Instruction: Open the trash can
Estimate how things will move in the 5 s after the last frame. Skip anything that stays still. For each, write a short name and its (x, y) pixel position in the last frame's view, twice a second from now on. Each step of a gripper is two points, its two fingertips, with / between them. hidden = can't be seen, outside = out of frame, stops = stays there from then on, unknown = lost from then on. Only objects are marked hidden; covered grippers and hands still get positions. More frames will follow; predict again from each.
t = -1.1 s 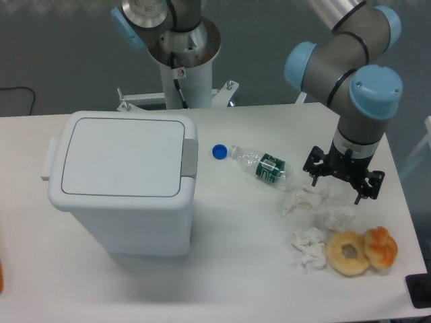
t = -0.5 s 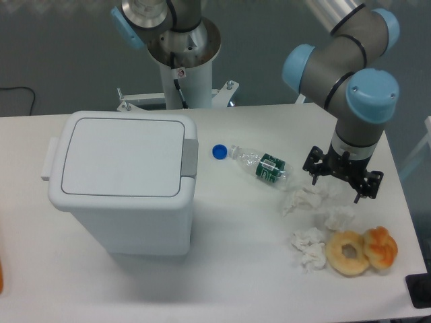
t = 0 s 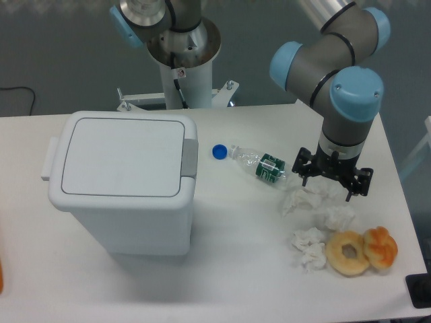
white trash can lid: (123, 157) (123, 157) (123, 157) (123, 157) (123, 157) (123, 157) (121, 153) (76, 131) (60, 127) stops
gripper: (349, 194)/(310, 180) (317, 195)/(307, 194) (292, 191)/(292, 191) (252, 180)/(252, 180) (202, 167)/(202, 167) (193, 168)/(193, 168) (193, 168)/(193, 168) (195, 166)/(195, 166) (253, 162)/(208, 157) (318, 190)/(272, 185) (344, 195)/(305, 180)

